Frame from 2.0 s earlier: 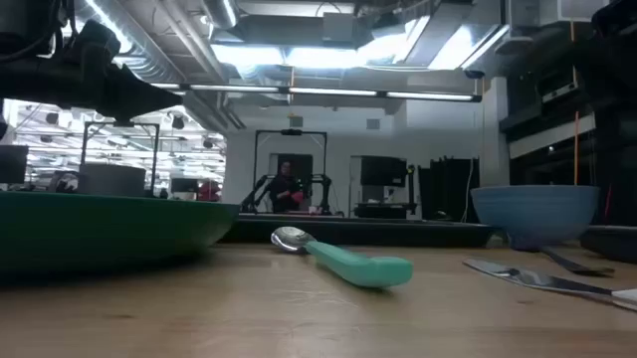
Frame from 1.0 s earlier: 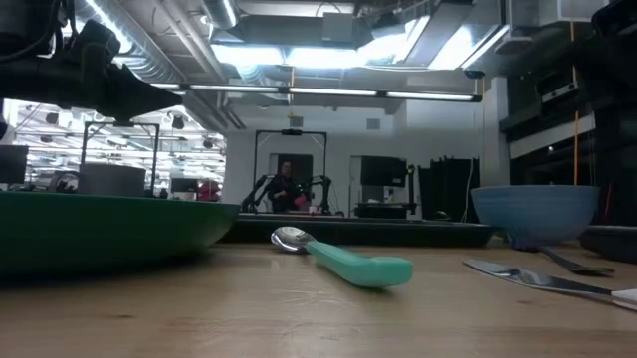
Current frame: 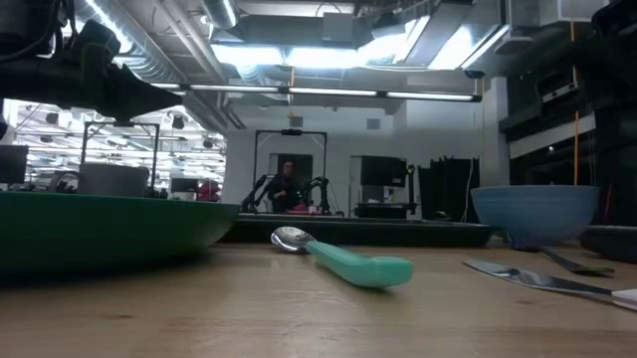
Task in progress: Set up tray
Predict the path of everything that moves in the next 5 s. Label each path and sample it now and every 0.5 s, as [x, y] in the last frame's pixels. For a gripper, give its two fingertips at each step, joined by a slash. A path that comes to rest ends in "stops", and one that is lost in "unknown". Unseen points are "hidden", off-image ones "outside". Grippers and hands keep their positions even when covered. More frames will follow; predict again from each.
robot's left gripper: [180, 101]/[180, 101] [180, 101]/[180, 101] [180, 102]/[180, 101] [180, 101]/[180, 101] [180, 101]/[180, 101] [180, 101]/[180, 101] [178, 93]/[178, 93] [180, 93]/[180, 93] [174, 107]/[174, 107] [160, 111]/[160, 111] [158, 127]/[158, 127]
robot's right gripper: [577, 52]/[575, 53] [577, 52]/[575, 53] [577, 52]/[575, 53] [577, 52]/[575, 53] [572, 55]/[570, 56] [549, 70]/[547, 71] [517, 77]/[516, 77] [496, 69]/[495, 70] [483, 53]/[483, 54] [481, 58]/[481, 58] [481, 59]/[481, 59]

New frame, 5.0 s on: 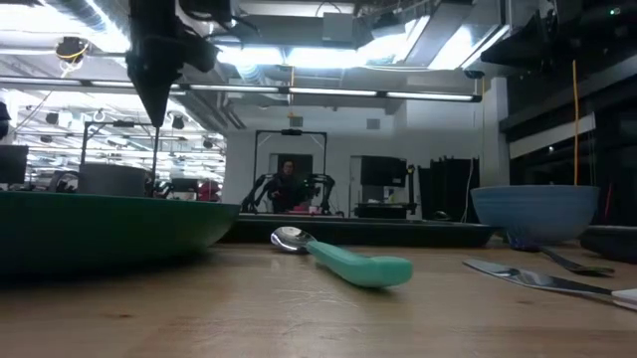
gray mug: [110, 197] [110, 197] [110, 197] [110, 197] [110, 197] [110, 197] [112, 197] [128, 190] [163, 159] [205, 137] [227, 143]
robot's left gripper: [158, 127]/[158, 127] [157, 134]/[157, 134] [126, 130]/[129, 132] [117, 151]/[121, 154] [129, 165]/[133, 168] [128, 177]/[132, 180] [130, 177]/[132, 178] [126, 176]/[126, 176] [170, 132]/[170, 132] [204, 123]/[204, 123] [223, 128]/[223, 128]

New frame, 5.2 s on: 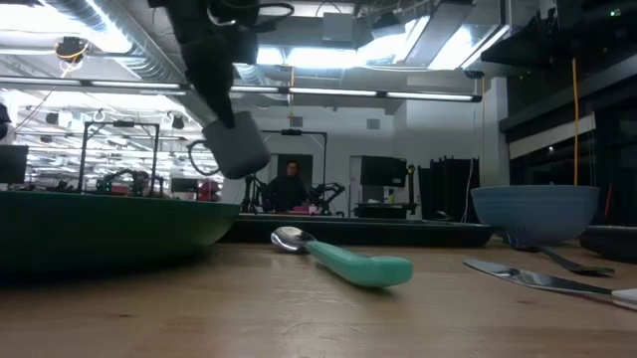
gray mug: [236, 145] [241, 162] [244, 179] [246, 190] [246, 196] [248, 196] [251, 196] [250, 197] [252, 198] stops
robot's left gripper: [232, 127]/[232, 127] [237, 145]/[237, 145] [241, 161]/[241, 161] [245, 173]/[245, 173] [241, 180]/[241, 180] [248, 180]/[248, 180] [248, 180]/[247, 180] [248, 180]/[248, 180] [246, 183]/[245, 183] [251, 183]/[250, 183] [252, 183]/[249, 183]
robot's right gripper: [481, 58]/[481, 59] [480, 67]/[480, 67] [480, 71]/[480, 71] [480, 74]/[480, 74] [480, 80]/[480, 80] stops

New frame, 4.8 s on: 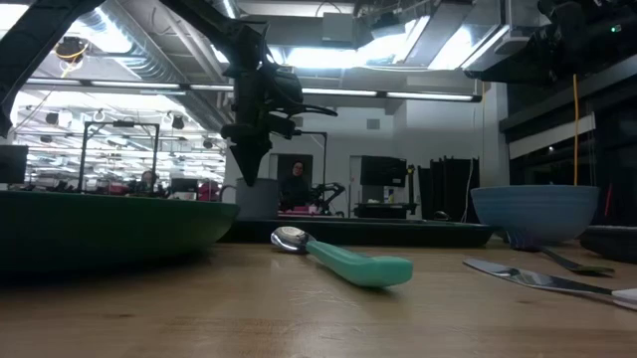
robot's left gripper: [252, 183]/[250, 183] [253, 181]/[249, 181] [254, 161]/[251, 161] [243, 146]/[241, 146] [227, 124]/[227, 124] [202, 134]/[202, 134] [207, 105]/[207, 105] [143, 85]/[143, 85] outside outside outside
robot's right gripper: [480, 80]/[480, 80] [480, 80]/[480, 80] [480, 80]/[480, 80] [480, 80]/[480, 80] [480, 80]/[480, 80] [480, 80]/[480, 80] [481, 82]/[481, 83] [481, 83]/[481, 83] [478, 90]/[478, 90] stops

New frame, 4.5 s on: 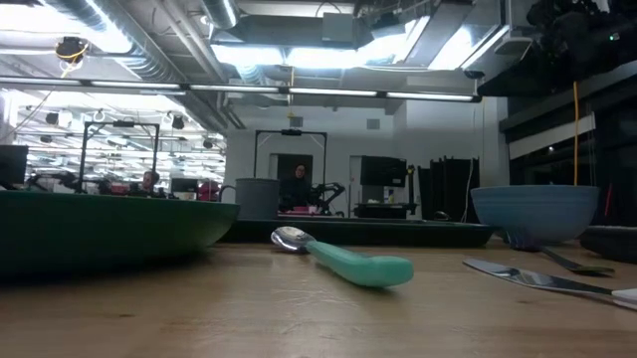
green plate: [62, 232] [62, 232] [62, 232] [62, 232] [62, 232] [62, 232] [59, 231] [56, 207] [71, 113] [102, 78] [187, 93]
robot's left gripper: outside outside outside outside outside outside outside outside outside [3, 12]/[2, 12] [149, 63]/[148, 63]

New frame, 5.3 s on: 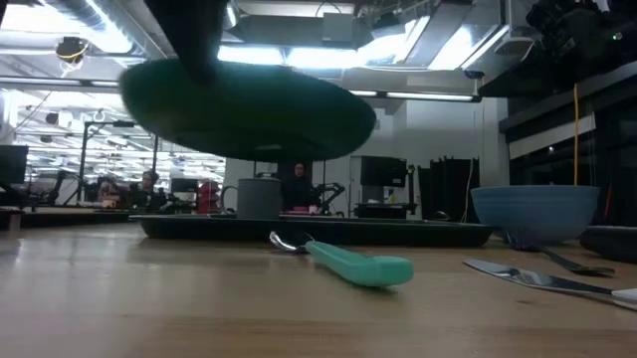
green plate: [249, 110] [282, 130] [286, 137] [284, 150] [265, 181] [262, 202] [257, 209] [253, 216] stops
robot's left gripper: [202, 85]/[202, 85] [242, 109]/[242, 109] [262, 113]/[262, 113] [251, 112]/[251, 112] [229, 176]/[228, 176] [233, 199]/[233, 199] [233, 199]/[232, 200] [233, 199]/[230, 200] [248, 139]/[244, 139] [208, 103]/[206, 102] [212, 128]/[211, 128]
robot's right gripper: [479, 95]/[478, 95] [480, 99]/[480, 100] [483, 108]/[483, 109] [484, 109]/[483, 109] [483, 108]/[483, 108] [483, 108]/[483, 108] [483, 108]/[483, 108] [485, 107]/[485, 107] [485, 106]/[485, 106] [484, 104]/[484, 104] [477, 116]/[477, 116]

